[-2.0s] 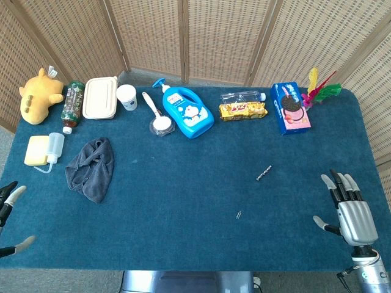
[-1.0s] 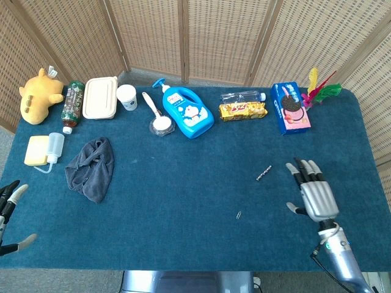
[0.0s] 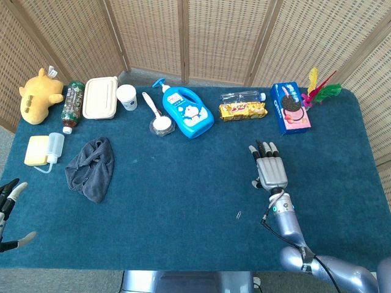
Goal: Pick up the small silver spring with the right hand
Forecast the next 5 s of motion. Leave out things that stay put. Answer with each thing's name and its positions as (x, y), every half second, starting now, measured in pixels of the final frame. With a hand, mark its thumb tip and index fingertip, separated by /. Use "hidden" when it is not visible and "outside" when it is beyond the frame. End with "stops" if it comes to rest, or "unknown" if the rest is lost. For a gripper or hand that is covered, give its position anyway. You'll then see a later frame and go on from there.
right robot hand: (252, 182)/(250, 146) (249, 178)/(247, 143) (247, 178)/(245, 143) (253, 179)/(252, 144) (269, 180)/(269, 145) (262, 179)/(261, 143) (259, 178)/(259, 144) (257, 180)/(255, 144) (255, 181)/(252, 146) (259, 181)/(257, 145) (260, 179)/(258, 143)

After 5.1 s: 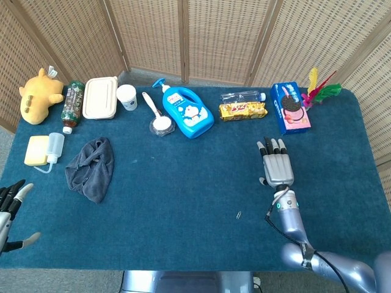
right robot hand: (260, 179)/(258, 142) (260, 178)/(260, 142) (270, 179)/(270, 144) (282, 179)/(283, 144) (289, 178)/(291, 143) (288, 176)/(289, 145) (277, 176)/(280, 161) (279, 174)/(283, 161) stops

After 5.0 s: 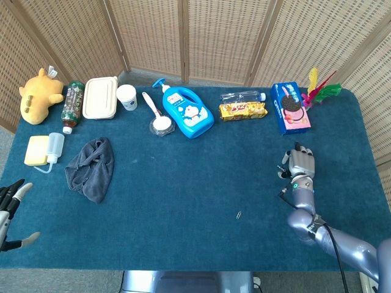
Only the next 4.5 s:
small silver spring: (285, 171) (285, 173) (284, 174) (284, 175) (284, 175) (283, 174) (273, 173) (266, 179) (261, 195) (243, 208)
right robot hand: (279, 173)/(283, 163) (276, 176)/(280, 168) (276, 176)/(279, 169) (277, 175)/(280, 170) (277, 175)/(279, 170) (277, 174)/(279, 170) (269, 174)/(270, 169) (265, 181)/(265, 176) (261, 197)/(261, 192) (242, 210)/(241, 206)

